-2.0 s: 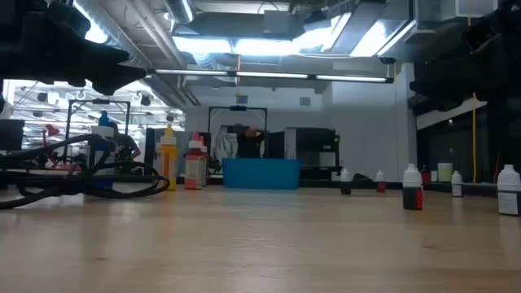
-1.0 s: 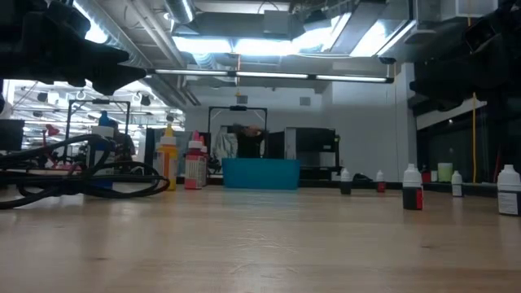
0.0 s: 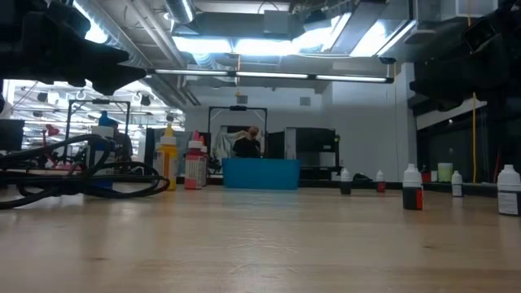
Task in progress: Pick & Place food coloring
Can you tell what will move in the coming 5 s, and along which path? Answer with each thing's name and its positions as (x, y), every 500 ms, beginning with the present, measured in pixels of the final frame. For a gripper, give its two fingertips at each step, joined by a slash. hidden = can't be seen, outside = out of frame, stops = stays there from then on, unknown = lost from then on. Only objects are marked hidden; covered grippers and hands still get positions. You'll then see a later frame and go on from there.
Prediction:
robot's right gripper: (421, 81)/(406, 93) (421, 81)/(406, 93) (421, 81)/(406, 93) (421, 81)/(406, 93) (421, 81)/(406, 93) (421, 81)/(406, 93) (421, 81)/(406, 93) (421, 81)/(406, 94) (420, 70)/(405, 87) (424, 20)/(407, 44) outside

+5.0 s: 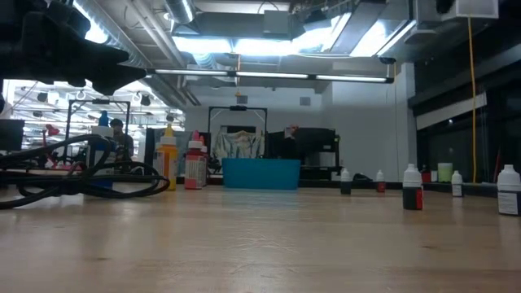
small dark food coloring bottle with white cap: (345, 181) (345, 181) (345, 181) (345, 181) (345, 181) (345, 181) (345, 181) (346, 181) (344, 179) (334, 153) (316, 103)
robot's right gripper: outside outside (340, 13)/(355, 25) (327, 73)/(344, 80) (328, 112)/(345, 115) (335, 148)/(352, 148) (333, 176)/(351, 176) (332, 189)/(348, 188) (339, 188)/(345, 188) (325, 155)/(330, 155) (315, 105)/(317, 106)

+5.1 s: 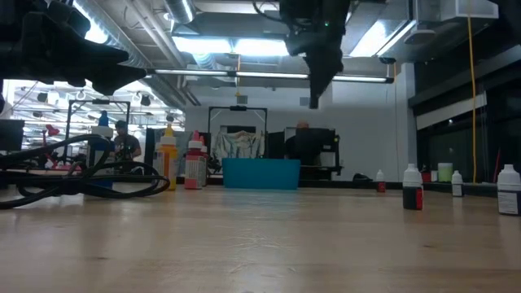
small dark food coloring bottle with white cap: (314, 97) (292, 94) (272, 112) (270, 136) (263, 153) (278, 160) (279, 167) (278, 171) (278, 173) hidden hidden
robot's right gripper: (312, 102)/(314, 103) (291, 101)/(293, 101) (273, 118)/(275, 119) (269, 139)/(270, 138) (260, 157)/(261, 156) (276, 163)/(277, 162) (278, 172)/(280, 171) (277, 173)/(279, 172) (277, 173)/(280, 172) (279, 153)/(283, 153) (301, 123)/(313, 123)

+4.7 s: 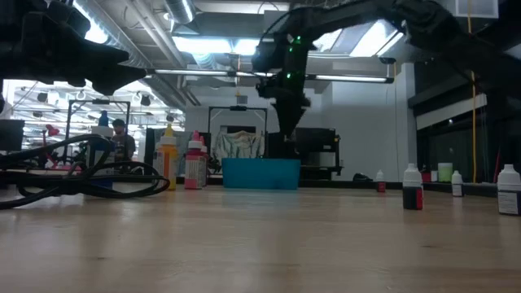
robot's right gripper: (285, 138)/(291, 138) (303, 113)/(318, 113) (324, 111)/(338, 107) (370, 119)/(386, 115) (394, 138)/(416, 134) (397, 159)/(422, 157) (395, 174)/(421, 172) (394, 182)/(420, 181) (395, 186)/(421, 185) (400, 186)/(415, 185) (400, 185)/(406, 184)

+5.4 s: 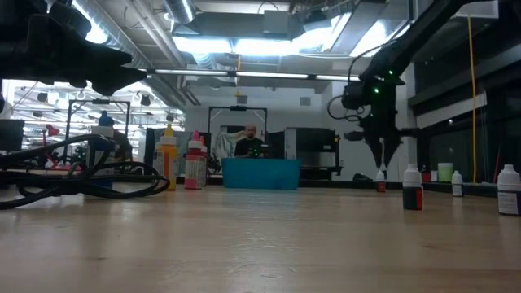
small dark blue food coloring bottle: (383, 171) (353, 146) (329, 115) (307, 111) (293, 131) (289, 148) (287, 162) hidden hidden hidden hidden
robot's right gripper: (380, 173)/(385, 173) (350, 147)/(353, 147) (327, 115)/(330, 116) (302, 110)/(305, 110) (291, 131)/(293, 132) (286, 146)/(288, 146) (284, 163)/(286, 163) (286, 176)/(288, 176) (286, 175)/(289, 175) (289, 155)/(294, 156) (283, 114)/(290, 119)

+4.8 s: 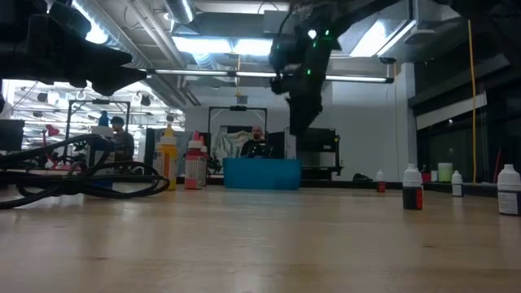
robot's right gripper: (291, 137)/(297, 140) (286, 96)/(293, 102) (340, 120)/(358, 123) (416, 151)/(443, 152) (444, 170)/(475, 170) (438, 184)/(469, 184) (438, 186)/(466, 186) (454, 191)/(471, 190) (452, 191)/(465, 190) (447, 189)/(461, 189) (432, 176)/(439, 177)

